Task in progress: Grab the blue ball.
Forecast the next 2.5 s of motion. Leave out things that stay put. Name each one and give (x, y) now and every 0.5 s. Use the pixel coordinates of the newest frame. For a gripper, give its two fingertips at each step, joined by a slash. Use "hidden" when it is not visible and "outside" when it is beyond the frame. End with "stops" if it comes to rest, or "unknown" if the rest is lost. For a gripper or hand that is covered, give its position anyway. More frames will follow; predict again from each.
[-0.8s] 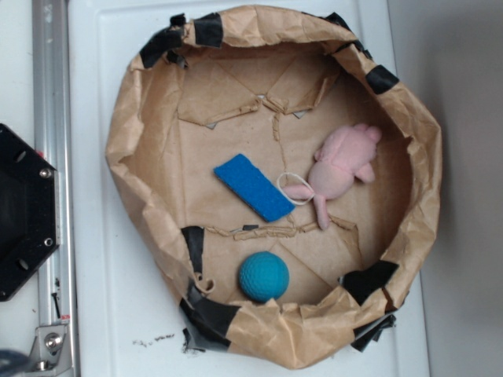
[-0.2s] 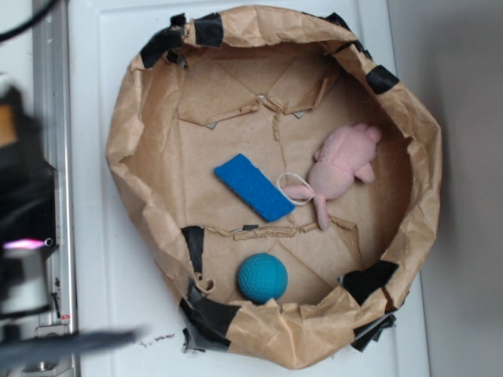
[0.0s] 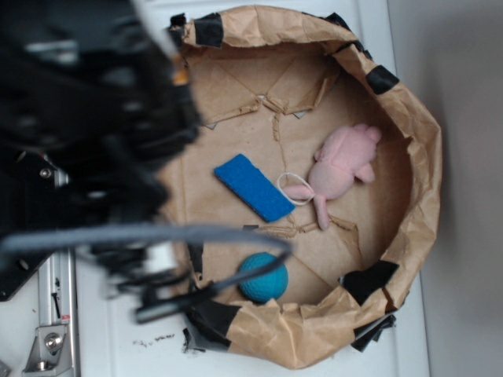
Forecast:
blue dimpled ball: (263, 278) (263, 278) (262, 280) (251, 285) (243, 257) (233, 187)
robot's right gripper: (119, 126)/(149, 228) (233, 158)/(301, 203) (224, 227)/(287, 260) (223, 271)/(271, 296) (229, 255)/(259, 270) (231, 149)/(252, 171)

